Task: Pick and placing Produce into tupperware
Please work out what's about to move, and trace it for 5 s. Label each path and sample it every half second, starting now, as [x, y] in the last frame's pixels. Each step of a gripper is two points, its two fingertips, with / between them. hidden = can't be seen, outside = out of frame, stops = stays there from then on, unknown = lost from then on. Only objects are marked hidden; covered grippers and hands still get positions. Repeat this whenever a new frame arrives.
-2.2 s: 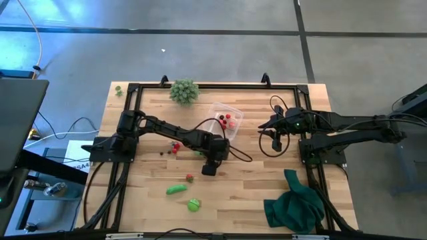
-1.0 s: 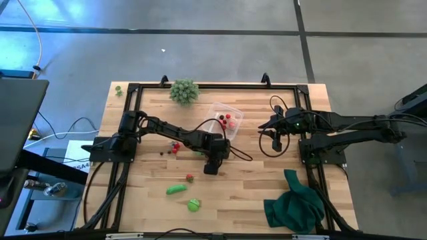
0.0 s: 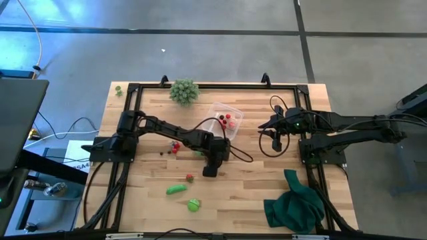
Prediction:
robot's left gripper: [221, 162]/[220, 166] [229, 147]/[228, 152] [224, 107]/[223, 112] [222, 109]/[221, 113] [216, 115]/[215, 119] [217, 117]/[216, 121] [218, 117]/[217, 121] [218, 117]/[217, 121] [218, 117]/[217, 122] stops

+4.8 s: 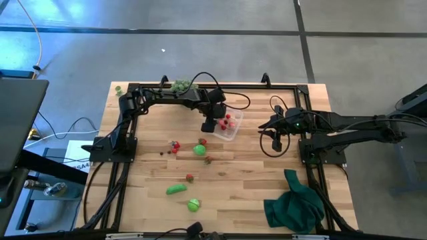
robot's left gripper: [219, 116]/[217, 123] [218, 113]/[216, 122] [205, 114]/[202, 124] [193, 126]/[189, 137] [188, 151]/[181, 162] [191, 169]/[184, 180] [197, 184]/[189, 194] [197, 187]/[189, 195] [199, 194]/[190, 203] [196, 198]/[187, 206] [197, 200]/[189, 208]

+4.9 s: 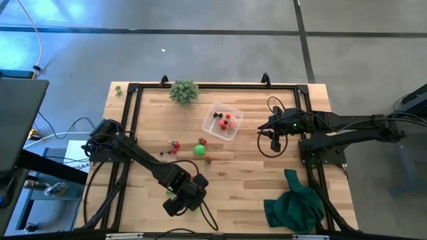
light green brussels sprout: [193, 205] hidden hidden hidden [193, 205] [193, 205] [193, 205] [193, 205] hidden hidden [217, 111]
robot's left gripper: [197, 199]/[188, 207] [197, 203]/[188, 211] [198, 201]/[188, 210] [200, 198]/[188, 210] [199, 201]/[188, 213] [199, 202]/[189, 213] [198, 202]/[191, 212] [199, 202]/[192, 211] [199, 197]/[193, 206] [206, 166]/[202, 177] [221, 107]/[220, 119]

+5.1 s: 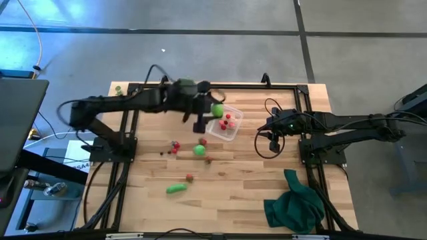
light green brussels sprout: [217, 111] [218, 116] [220, 121] [220, 123] [219, 124] stops
robot's left gripper: [223, 105]/[221, 116] [226, 113]/[222, 122] [221, 120]/[217, 128] [220, 121]/[217, 129] [221, 120]/[217, 130] [218, 118]/[213, 129] [215, 122]/[209, 133] [204, 135]/[194, 146] [200, 145]/[189, 153] [207, 149]/[195, 154] [202, 150]/[190, 153]

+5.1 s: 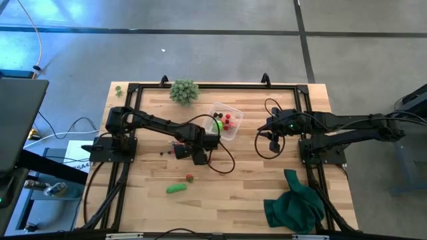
robot's left gripper: [204, 150]/[191, 153] [203, 149]/[189, 154] [204, 144]/[190, 150] [208, 147]/[193, 149] [207, 148]/[193, 147] [206, 148]/[193, 148] [204, 149]/[193, 148] [203, 150]/[194, 149] [203, 150]/[194, 150] [206, 144]/[198, 146] [213, 147]/[205, 150]

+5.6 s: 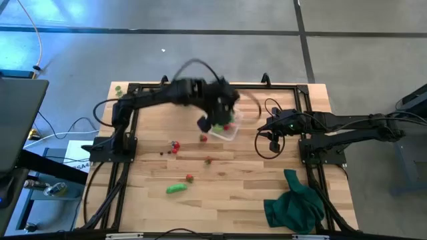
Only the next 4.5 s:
green brussels sprout: [229, 117] [226, 114] [224, 113] [227, 127] [227, 127] [227, 127] [227, 130] [228, 133] stops
robot's left gripper: [233, 112]/[226, 119] [226, 89]/[223, 99] [225, 115]/[222, 122] [230, 124]/[226, 132] [230, 124]/[225, 131] [230, 123]/[225, 131] [228, 121]/[223, 131] [218, 115]/[213, 124] [215, 125]/[210, 133] [207, 125]/[202, 134]

